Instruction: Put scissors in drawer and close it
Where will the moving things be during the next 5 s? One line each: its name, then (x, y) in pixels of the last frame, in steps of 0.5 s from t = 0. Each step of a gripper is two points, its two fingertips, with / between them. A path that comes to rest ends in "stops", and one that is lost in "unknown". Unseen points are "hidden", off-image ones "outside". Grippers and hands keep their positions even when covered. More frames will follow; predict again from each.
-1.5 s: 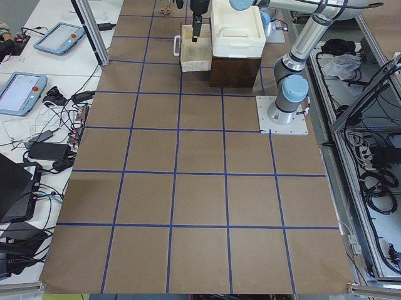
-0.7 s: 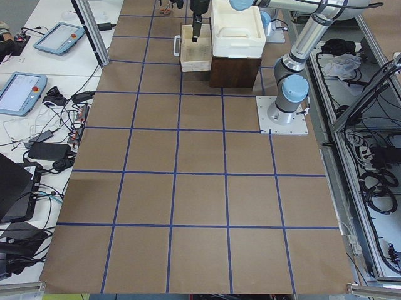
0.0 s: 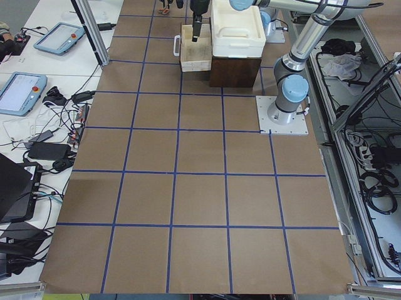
orange-handled scissors: (165, 8) (162, 4) (163, 4) (165, 6) (168, 7) (176, 17) (185, 30) (190, 36) (196, 42) (197, 46) (197, 49)
left gripper: (164, 7)/(169, 8) (161, 2)/(165, 3) (161, 2)/(165, 3) (164, 4)/(168, 5) (167, 6)/(171, 7) (174, 15)/(178, 16) (183, 27)/(187, 28) (188, 33)/(192, 34) (193, 39)/(197, 39) (193, 42)/(200, 41) (191, 43)/(202, 42)

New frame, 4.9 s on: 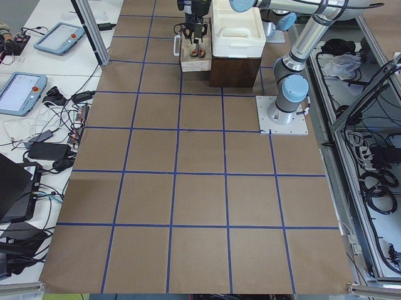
right gripper: (195, 43)/(196, 39) (190, 42)/(191, 38) (185, 41)/(186, 37) (168, 45)/(168, 41) (156, 49)/(156, 45) (154, 52)/(154, 48) (156, 54)/(157, 51) (162, 56)/(163, 52) (169, 57)/(169, 53) (172, 57)/(172, 53) (175, 57)/(175, 52)

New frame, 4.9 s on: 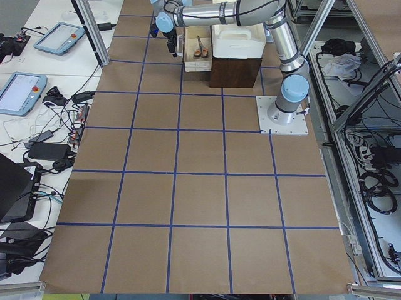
orange-handled scissors: (200, 49) (203, 48) (206, 48) (207, 48) (208, 48) (209, 48) (209, 48) (210, 48) hidden hidden hidden
wooden drawer with white handle: (199, 47) (202, 47) (206, 47) (207, 47) (208, 47) (208, 47) (209, 47) (209, 47) (211, 47) (214, 47) (218, 47)
right gripper: (175, 57)/(175, 52) (178, 57)/(178, 52) (181, 56)/(181, 52) (180, 56)/(180, 52) (179, 56)/(179, 52) (179, 56)/(179, 52) (181, 55)/(181, 51) (184, 54)/(184, 50) (187, 54)/(187, 50) (190, 53)/(190, 50) (193, 53)/(193, 49)

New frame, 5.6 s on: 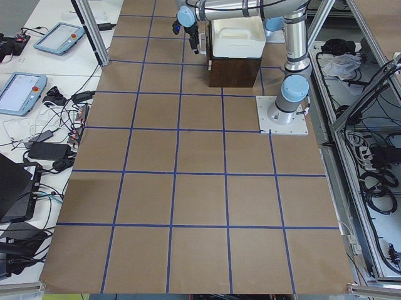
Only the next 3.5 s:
right gripper: (197, 54)/(197, 50) (198, 54)/(198, 50) (200, 55)/(200, 51) (197, 53)/(197, 49) (194, 50)/(194, 46) (192, 47)/(192, 43) (190, 45)/(191, 41) (189, 43)/(189, 38)

